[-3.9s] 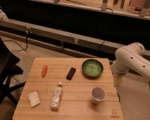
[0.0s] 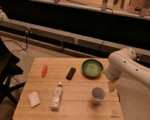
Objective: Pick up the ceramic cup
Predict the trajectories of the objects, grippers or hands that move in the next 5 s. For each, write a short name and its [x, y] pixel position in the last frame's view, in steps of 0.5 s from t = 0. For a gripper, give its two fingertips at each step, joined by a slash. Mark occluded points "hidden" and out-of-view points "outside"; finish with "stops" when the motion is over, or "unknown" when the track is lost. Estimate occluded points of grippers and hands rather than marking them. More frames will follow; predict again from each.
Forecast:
robot's right gripper: [110, 91]/[102, 75] [109, 93]/[101, 76] [108, 94]/[99, 78] [106, 92]/[98, 76] [100, 91]/[93, 74] [99, 92]/[91, 76] [98, 93]/[91, 77] [98, 94]/[91, 78] [98, 95]/[91, 79] [96, 92]/[92, 83] [95, 87]/[93, 84]

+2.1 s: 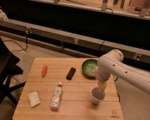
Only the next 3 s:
robot's right gripper: [100, 91]/[92, 74] [99, 92]/[92, 76] [98, 93]/[91, 78] [98, 94]/[91, 79] [97, 95]/[91, 80] [96, 92]/[92, 83] [95, 86]/[94, 84]

